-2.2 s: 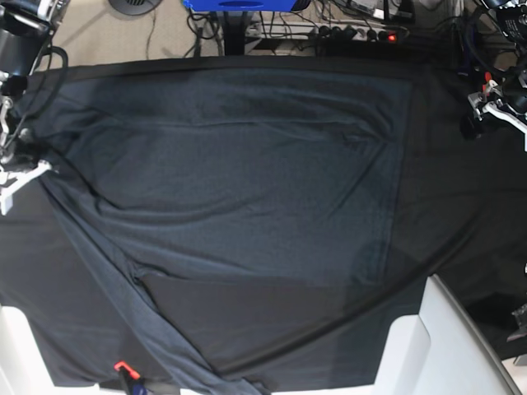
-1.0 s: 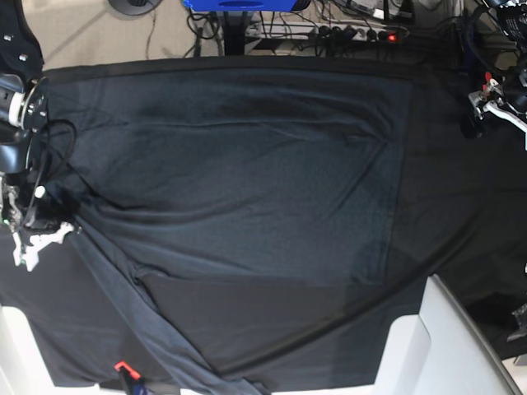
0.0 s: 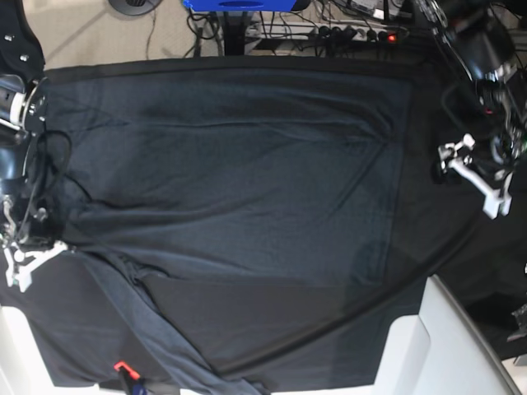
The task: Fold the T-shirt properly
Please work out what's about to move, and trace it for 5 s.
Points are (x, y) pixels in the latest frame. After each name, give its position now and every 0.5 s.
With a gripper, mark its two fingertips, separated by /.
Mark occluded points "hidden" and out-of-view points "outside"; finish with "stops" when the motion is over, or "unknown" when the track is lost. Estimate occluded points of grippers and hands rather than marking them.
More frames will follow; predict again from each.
robot's left gripper: (468, 176)/(434, 181) (408, 218)/(378, 227) (376, 216)/(372, 218) (392, 198)/(391, 198) (405, 185)/(397, 185) (449, 205)/(429, 212) (410, 235)/(391, 245) (402, 238)/(383, 249) (387, 233)/(386, 234) (401, 239)/(400, 239) (413, 273)/(413, 273)
robot's right gripper: (53, 253)/(53, 252) (54, 252)/(54, 251) (53, 252)/(53, 251) (52, 256)/(51, 256) (53, 256)/(52, 255) (52, 255)/(52, 255) (52, 254)/(52, 254) (52, 254)/(51, 254) (52, 255)/(51, 254) (52, 255)/(52, 255) (58, 267)/(57, 267)

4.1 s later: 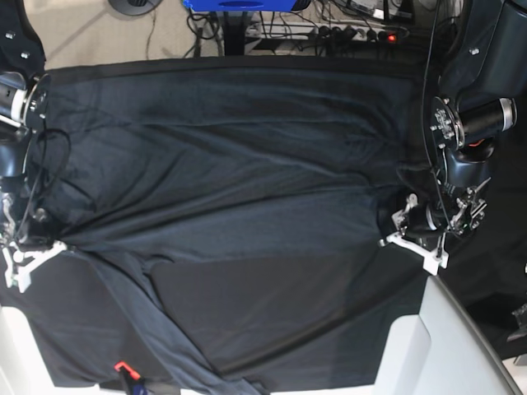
dark blue long-sleeved T-shirt: (217, 173) (217, 174) (218, 176) (219, 177) (215, 171) (211, 165) (207, 160) (206, 155) (206, 152) stops
robot's left gripper: (390, 232)/(389, 232) (405, 252)/(405, 252) (413, 273)/(412, 273) (409, 264)/(408, 264) (397, 228)/(397, 228) (402, 214)/(401, 214) (403, 193)/(402, 193) (404, 180)/(403, 180) (403, 166)/(402, 166) (403, 163)/(402, 163) (402, 158)/(401, 157)
robot's right gripper: (52, 254)/(51, 254) (52, 255)/(51, 255) (56, 269)/(56, 268) (58, 273)/(57, 273) (64, 251)/(63, 251) (50, 244)/(50, 244) (50, 231)/(50, 231) (57, 201)/(57, 201) (56, 195)/(55, 195) (50, 187)/(49, 187) (49, 186)/(48, 186)

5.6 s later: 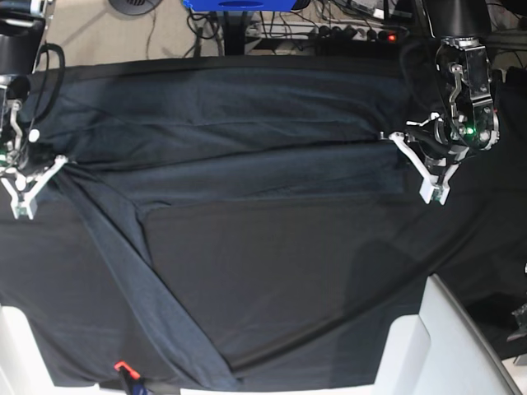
robot's left gripper: (403, 161)/(402, 161) (404, 165)/(403, 165) (403, 159)/(402, 159) (403, 160)/(402, 160) (403, 161)/(403, 161) (403, 162)/(402, 161) (403, 162)/(402, 162) (402, 159)/(401, 159) (404, 156)/(402, 156) (420, 159)/(397, 153) (391, 163)/(390, 163)
robot's right gripper: (49, 176)/(48, 176) (52, 180)/(52, 180) (52, 180)/(52, 180) (17, 204)/(1, 197) (41, 202)/(40, 202) (23, 198)/(23, 198) outside (27, 216)/(27, 216) (26, 217)/(26, 216) (27, 215)/(27, 215) (48, 212)/(48, 212)

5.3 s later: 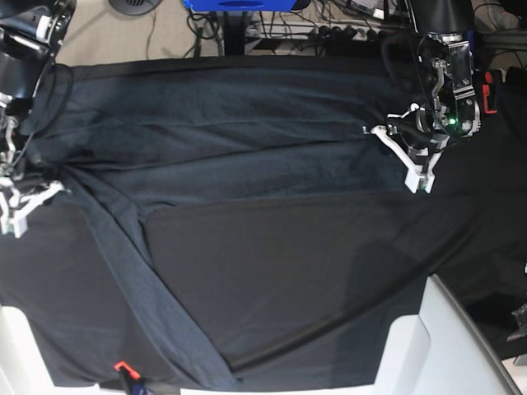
robot's left gripper: (385, 153)/(385, 153) (386, 155)/(385, 155) (389, 155)/(388, 155) (417, 161)/(417, 161) (459, 127)/(459, 127) (456, 128)/(456, 128) (456, 127)/(456, 127) (450, 127)/(450, 127) (442, 135)/(442, 135) stops
robot's right gripper: (49, 206)/(49, 206) (36, 199)/(36, 199) (24, 203)/(23, 202) (70, 268)/(68, 268) (102, 254)/(81, 248) (98, 246)/(93, 244) (99, 230)/(98, 230) (105, 192)/(104, 192) (105, 154)/(104, 154) (105, 134)/(104, 134) (107, 132)/(95, 133)

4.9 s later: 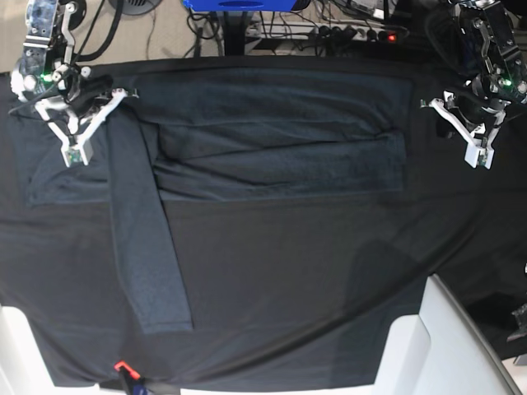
dark blue long-sleeved T-shirt: (203, 145) (203, 145) (203, 145) (203, 145) (204, 142) (208, 139) stops
robot's left gripper: (442, 135)/(442, 135) (444, 134)/(444, 134) (443, 113)/(443, 113) (444, 115)/(444, 115) (470, 118)/(470, 118) (470, 119)/(470, 119) (470, 119)/(470, 119) (469, 118)/(469, 118) (479, 83)/(478, 83) stops
robot's right gripper: (106, 125)/(103, 125) (116, 226)/(88, 225) (122, 252)/(98, 247) (125, 247)/(125, 246) (152, 233)/(152, 233) (236, 175)/(235, 176) (279, 144)/(279, 144) (289, 122)/(263, 135) (229, 224)/(204, 231) (219, 222)/(202, 226) (226, 224)/(224, 225)

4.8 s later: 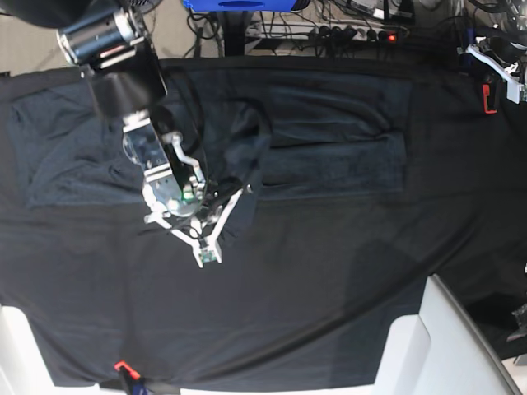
dark blue long-sleeved T-shirt: (211, 138) (211, 136) (211, 136) (211, 136) (211, 136) (211, 136) (211, 136) (211, 136) (232, 134) (243, 133) (226, 133)
robot's left gripper: (481, 80)/(481, 80) (479, 82)/(479, 82) (479, 85)/(479, 85) (478, 83)/(478, 83) (479, 94)/(479, 94) (455, 124)/(426, 132) (403, 141)/(372, 145) (385, 139)/(378, 141) (400, 141)/(398, 142) (443, 137)/(440, 137) (351, 127)/(348, 126)
robot's right gripper: (213, 223)/(212, 223) (284, 166)/(283, 166) (346, 137)/(345, 138) (368, 146)/(367, 148) (389, 147)/(364, 167) (276, 138)/(248, 151) (270, 123)/(243, 136) (270, 123)/(243, 136) (230, 156)/(200, 162) (207, 165)/(177, 168) (205, 167)/(176, 170)

